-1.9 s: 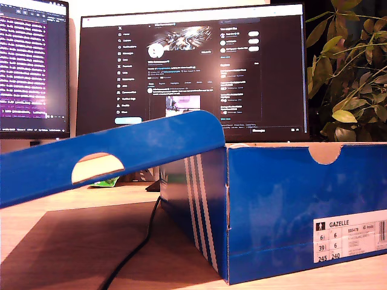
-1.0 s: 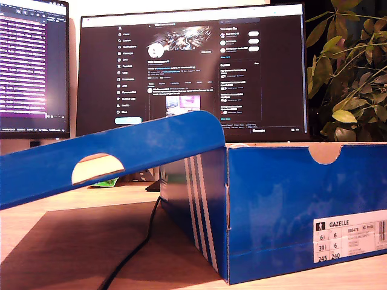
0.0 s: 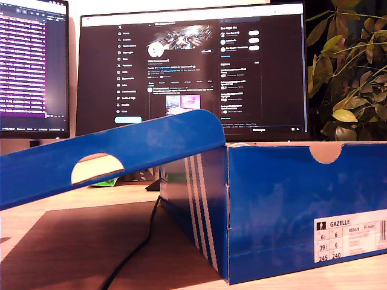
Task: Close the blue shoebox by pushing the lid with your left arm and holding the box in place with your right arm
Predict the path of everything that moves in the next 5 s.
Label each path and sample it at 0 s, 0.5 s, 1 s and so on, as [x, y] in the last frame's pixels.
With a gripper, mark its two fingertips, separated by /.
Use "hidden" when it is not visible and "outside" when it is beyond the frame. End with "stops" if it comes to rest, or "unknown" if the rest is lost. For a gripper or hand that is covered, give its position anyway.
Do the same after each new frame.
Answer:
blue shoebox: [251, 196] [251, 196] [251, 196] [240, 189] [230, 185] [229, 187] [241, 183] [242, 196] [242, 209] stops
left gripper: outside outside outside outside [94, 49]/[96, 45] [130, 36]/[131, 33] [169, 64]/[169, 61] [148, 70]/[148, 67] [127, 76]/[128, 73] outside outside
right gripper: outside outside [339, 174]/[343, 174] [321, 173]/[325, 173] [321, 171]/[325, 171] [330, 150]/[334, 151] [320, 100]/[324, 101] [292, 118]/[295, 120] [263, 137]/[266, 138] [256, 138]/[260, 139] outside

